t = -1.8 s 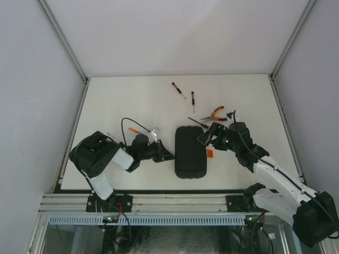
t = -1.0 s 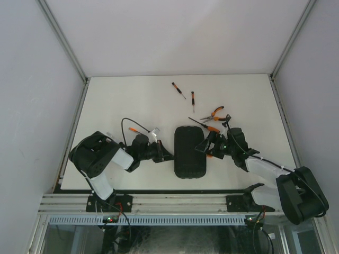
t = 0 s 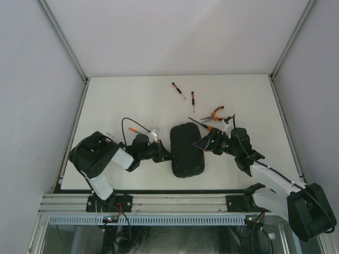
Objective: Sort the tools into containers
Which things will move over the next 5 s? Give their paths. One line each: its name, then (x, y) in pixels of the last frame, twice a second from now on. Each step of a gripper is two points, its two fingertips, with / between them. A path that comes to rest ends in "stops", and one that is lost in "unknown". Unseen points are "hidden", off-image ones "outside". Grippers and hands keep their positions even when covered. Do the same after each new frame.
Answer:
robot's left gripper: (175, 158)/(175, 158) (175, 158)/(175, 158) (175, 158)/(175, 158) (175, 157)/(175, 157) (176, 158)/(176, 158) (174, 154)/(174, 154) (161, 152)/(161, 152) (150, 150)/(151, 150) (149, 147)/(154, 147) (154, 152)/(158, 153) (158, 152)/(159, 152)
robot's right gripper: (194, 144)/(202, 147) (191, 141)/(200, 144) (187, 139)/(195, 141) (181, 138)/(188, 139) (180, 141)/(189, 142) (189, 147)/(201, 149) (194, 150)/(207, 151) (196, 156)/(209, 157) (200, 148)/(212, 150) (213, 148)/(222, 151) (215, 156)/(219, 157)

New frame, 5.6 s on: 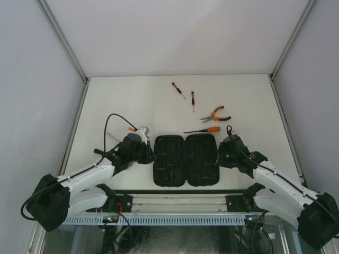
robot's left gripper: (155, 157)/(156, 158) (152, 160)/(154, 160) (155, 160)/(156, 160) (156, 158)/(159, 158) (150, 152)/(156, 152) (143, 143)/(149, 143) (141, 143)/(148, 143) stops
robot's right gripper: (214, 161)/(218, 162) (210, 169)/(214, 170) (211, 167)/(217, 168) (211, 155)/(220, 158) (218, 147)/(228, 150) (223, 133)/(233, 138) (225, 119)/(232, 127) (223, 114)/(230, 122) (222, 114)/(229, 121) (223, 116)/(227, 119) (226, 117)/(227, 119)

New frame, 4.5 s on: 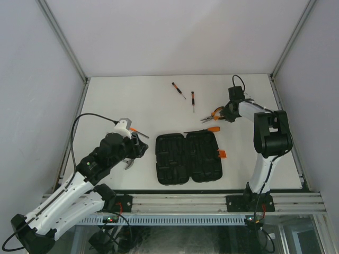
orange and black pliers: (216, 115) (217, 119) (226, 120) (230, 121) (231, 122) (234, 124) (234, 126) (228, 127) (217, 130) (202, 135) (190, 135)
robot's left gripper: (140, 145)/(147, 145) (140, 145)/(147, 146) (140, 145)/(147, 146) (140, 145)/(147, 146) (140, 145)/(147, 146) (139, 145)/(147, 145) (141, 143)/(149, 144) (144, 141)/(151, 143) (150, 139)/(156, 141) (159, 140)/(164, 143) (166, 146)/(173, 149)
robot's right gripper: (224, 116)/(227, 119) (226, 117)/(227, 119) (236, 118)/(237, 119) (237, 119)/(240, 121) (239, 120)/(240, 121) (244, 118)/(245, 119) (242, 124)/(243, 125) (237, 122)/(238, 123) (222, 126)/(222, 127) (206, 130)/(207, 130) (196, 130)/(196, 131)

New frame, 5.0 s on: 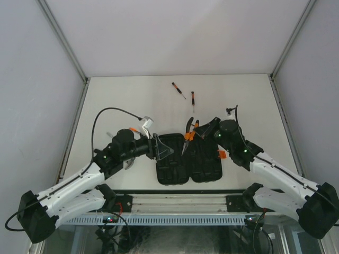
orange and black pliers: (189, 135) (181, 136) (178, 138) (177, 139) (175, 139) (172, 138) (172, 139) (174, 141) (180, 142) (192, 143) (207, 152)
robot's left gripper: (167, 147)/(173, 150) (173, 151)/(179, 154) (175, 150)/(178, 152) (175, 151)/(176, 151) (174, 151)/(174, 151) (170, 150)/(171, 150) (170, 151)/(170, 151) (171, 153)/(171, 153) (170, 152)/(173, 154) (165, 149)/(172, 153) (155, 145)/(164, 147)
robot's right gripper: (195, 130)/(196, 130) (185, 130)/(186, 131) (183, 132)/(184, 132) (182, 134)/(183, 134) (180, 134)/(183, 135) (176, 132)/(186, 136) (169, 138)/(180, 141) (167, 139)/(175, 141) (170, 140)/(178, 142) (188, 138)/(197, 140) (202, 150)/(212, 150)

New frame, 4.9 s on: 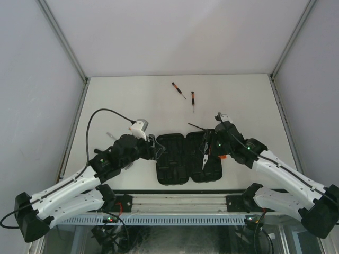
orange and black pliers: (207, 151) (208, 156) (210, 158) stops
robot's right gripper: (202, 148)/(211, 148) (203, 155)/(213, 154) (205, 158)/(215, 155) (207, 158)/(216, 156) (208, 157)/(217, 155) (206, 157)/(218, 155) (209, 154)/(214, 153) (211, 153)/(214, 152) (213, 156)/(214, 156) stops

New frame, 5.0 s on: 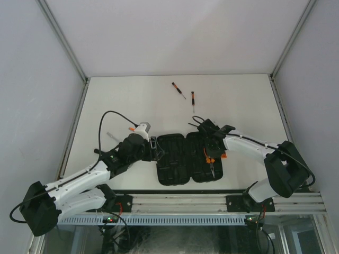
robot's left gripper: (155, 151)/(164, 152) (153, 149)/(162, 150) (153, 149)/(161, 149) (152, 149)/(161, 149) (151, 149)/(160, 149) (151, 150)/(159, 150) (151, 150)/(159, 150) (151, 150)/(159, 150) (147, 147)/(156, 146) (146, 150)/(154, 149) (148, 153)/(156, 152)
robot's right gripper: (212, 157)/(213, 157) (212, 158)/(213, 158) (209, 156)/(214, 156) (206, 155)/(208, 154) (203, 150)/(205, 150) (203, 149)/(205, 149) (204, 149)/(204, 149) (203, 150)/(204, 150) (201, 143)/(205, 143) (210, 143)/(217, 142) (215, 138)/(227, 140)

